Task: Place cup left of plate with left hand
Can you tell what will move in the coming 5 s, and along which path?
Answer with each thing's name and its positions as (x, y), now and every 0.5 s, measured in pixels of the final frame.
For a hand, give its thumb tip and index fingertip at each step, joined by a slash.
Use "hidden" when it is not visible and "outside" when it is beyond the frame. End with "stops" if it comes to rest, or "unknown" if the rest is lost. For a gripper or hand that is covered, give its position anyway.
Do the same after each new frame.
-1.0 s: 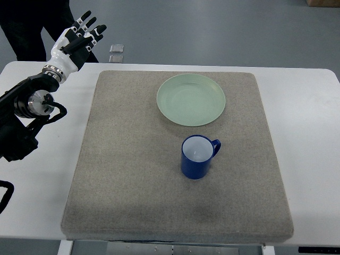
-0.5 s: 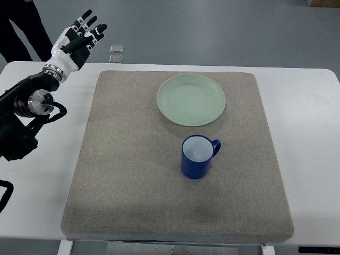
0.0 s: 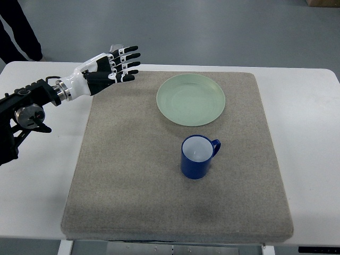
blue mug with white interior: (198, 157) (198, 157) (198, 157) (198, 157) (198, 157) (198, 157) (198, 157) (198, 157) (198, 156) (198, 153) (193, 139)
black and white five-fingered robot hand: (134, 78)/(137, 47) (142, 90)/(149, 57) (157, 113)/(173, 75) (148, 151)/(169, 114) (160, 163)/(184, 124) (170, 164)/(192, 126) (180, 165)/(201, 128) (190, 166)/(210, 130) (194, 166)/(214, 134) (197, 161)/(213, 135) (194, 145)/(207, 120)

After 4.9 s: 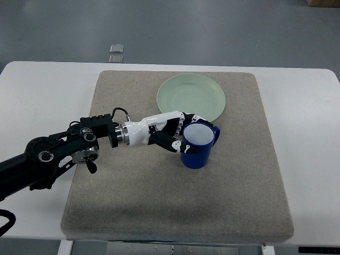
blue mug with white interior: (198, 145) (177, 121) (155, 97) (138, 83) (127, 82) (122, 82) stops
black and white five-fingered robot hand: (199, 151)/(213, 125) (179, 126)/(188, 100) (159, 101)/(164, 75) (144, 86)/(144, 60) (135, 83)/(131, 60) (130, 83)/(123, 58) (130, 82)/(119, 52) (116, 60)/(99, 31) (91, 23)/(71, 4) (83, 12)/(65, 2) (85, 13)/(67, 3)

